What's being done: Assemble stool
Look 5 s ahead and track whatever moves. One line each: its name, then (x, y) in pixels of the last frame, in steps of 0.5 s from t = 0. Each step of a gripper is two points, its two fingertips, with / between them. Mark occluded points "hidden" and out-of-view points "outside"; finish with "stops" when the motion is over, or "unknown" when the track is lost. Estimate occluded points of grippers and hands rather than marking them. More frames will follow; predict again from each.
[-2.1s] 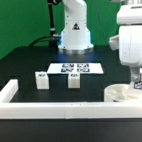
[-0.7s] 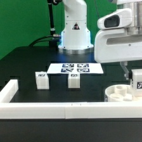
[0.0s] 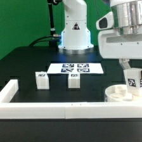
gripper: (132, 76)/outside (135, 75)/(141, 77) (140, 76)/(137, 79) outside/(136, 80) outside (138, 61)/outside (137, 63)/outside (140, 61)/outside (135, 64)/outside (132, 81)/outside (136, 81)/outside

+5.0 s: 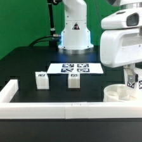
white round stool seat: (123, 95) (124, 96) (125, 96) (125, 96) (125, 95) (125, 95) (124, 93) (123, 91) (123, 93) (122, 94) (121, 94)
white tagged stool leg: (136, 83) (138, 83) (139, 84) (140, 85) (141, 86) (141, 87) (141, 87) (140, 87) (138, 86) (136, 85) (135, 85)
gripper: (136, 81)/outside (134, 81)/outside (132, 80)/outside (132, 79)/outside (138, 80)/(140, 84) (141, 80)/(139, 84) outside/(137, 84) outside/(135, 82) outside/(133, 82) outside/(130, 82) outside/(128, 68)

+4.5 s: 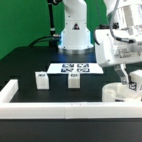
gripper: outside/(130, 82) outside/(128, 68) (136, 73)/(120, 74) (128, 77)/(114, 77) (118, 76)/(106, 74) (95, 62)/(83, 56) (90, 64)/(88, 58) (74, 62)/(89, 57) (71, 65)/(94, 61) (65, 65)/(94, 65) (69, 66)/(96, 65)

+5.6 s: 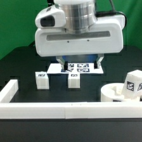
white tagged stool leg: (74, 80) (74, 80) (74, 80) (74, 80) (74, 80) (74, 80) (74, 80) (74, 80) (78, 65) (80, 65) (88, 51)
gripper: (68, 68)/(94, 67) (66, 71)/(90, 70) (70, 73)/(93, 72) (64, 75)/(87, 75) (62, 76)/(84, 76) (64, 78)/(85, 79) (69, 78)/(79, 79) (69, 78)/(79, 79) (76, 63)/(87, 64) (73, 64)/(85, 65) (85, 43)/(98, 42)

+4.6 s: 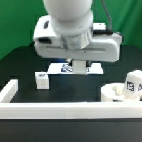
white tagged stool leg: (80, 66) (91, 47) (91, 60) (95, 64) (102, 66) (108, 69) (111, 72) (110, 75) (109, 77) (108, 78) (107, 78)
gripper: (76, 63)/(88, 64) (84, 45)/(97, 44) (84, 56)/(97, 56) (89, 56)/(104, 56) (100, 58)/(113, 58) (100, 59)/(114, 59) (104, 64)/(117, 64) (104, 65)/(117, 66) (103, 70)/(116, 70) (103, 70)/(116, 70) (97, 71)/(122, 72)

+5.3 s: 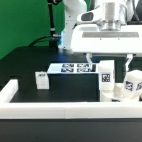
white round stool seat: (120, 94) (120, 94) (120, 94) (120, 94) (119, 94) (119, 94) (122, 95) (124, 96) stops
white tagged stool leg: (133, 85) (133, 85) (133, 85) (133, 85) (133, 85) (133, 85) (135, 87) (138, 87) (138, 87) (140, 87) (140, 87)
white tagged stool leg: (107, 78) (107, 78) (107, 78) (107, 78) (107, 78) (107, 78) (111, 79) (115, 79) (115, 80) (117, 81) (116, 82)
gripper: (96, 71)/(122, 72) (98, 66)/(124, 66) (92, 66)/(118, 66) (95, 66)/(122, 66) (95, 69)/(119, 69) (101, 69)/(114, 70) (107, 69)/(116, 72) (116, 70)/(117, 73) (118, 70)/(115, 73) (124, 73)/(115, 75) (126, 69)/(115, 73)

